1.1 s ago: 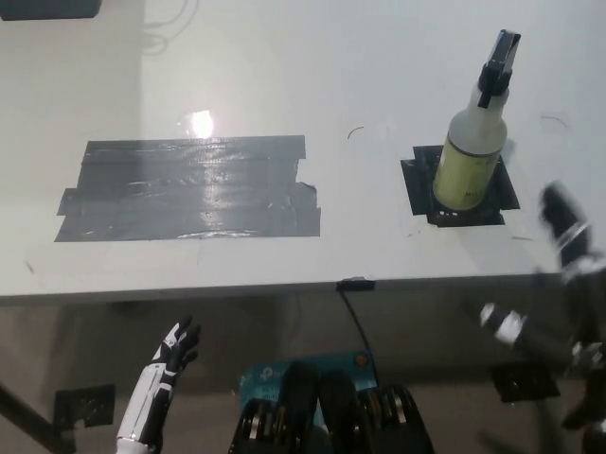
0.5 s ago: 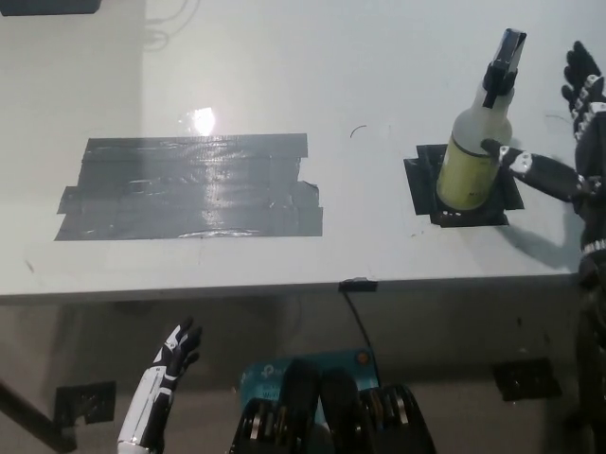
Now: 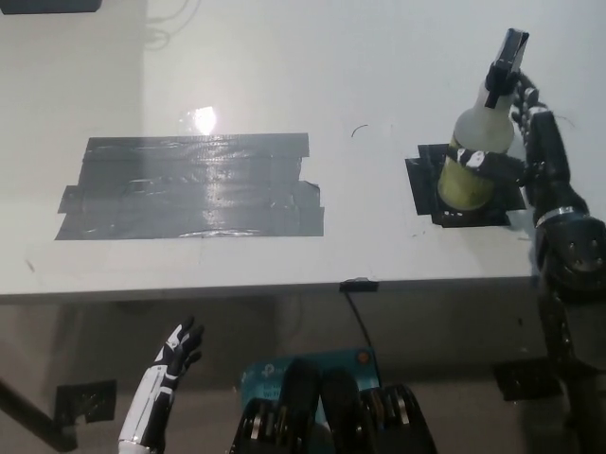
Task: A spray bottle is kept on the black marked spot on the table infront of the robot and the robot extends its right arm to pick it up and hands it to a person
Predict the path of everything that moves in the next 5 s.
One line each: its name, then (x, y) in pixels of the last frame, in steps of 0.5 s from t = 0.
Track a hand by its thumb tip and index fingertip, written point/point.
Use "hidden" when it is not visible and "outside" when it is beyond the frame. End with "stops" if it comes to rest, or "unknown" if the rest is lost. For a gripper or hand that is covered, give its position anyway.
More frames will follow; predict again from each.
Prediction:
spray bottle with yellow-green label: (476, 141) (476, 140) (471, 136) (448, 131) (399, 117) (338, 116) (324, 134) (330, 72) hidden hidden hidden
left robot hand: (200, 355)/(203, 327) (201, 350)/(204, 323) (201, 347)/(204, 321) (201, 343)/(203, 316) (200, 341)/(203, 315) (200, 340)/(203, 313) (200, 338)/(202, 310) (204, 340)/(202, 310) (208, 343)/(205, 311) (204, 353)/(205, 323) (203, 366)/(206, 338)
right robot hand: (448, 151)/(519, 74) (438, 174)/(499, 110) (436, 152)/(486, 102) (416, 146)/(458, 103) (364, 127)/(412, 85) (305, 113)/(349, 86) (297, 121)/(330, 114) (330, 58)/(347, 55) (411, 101)/(401, 34) (448, 263)/(459, 187) (433, 375)/(455, 304)

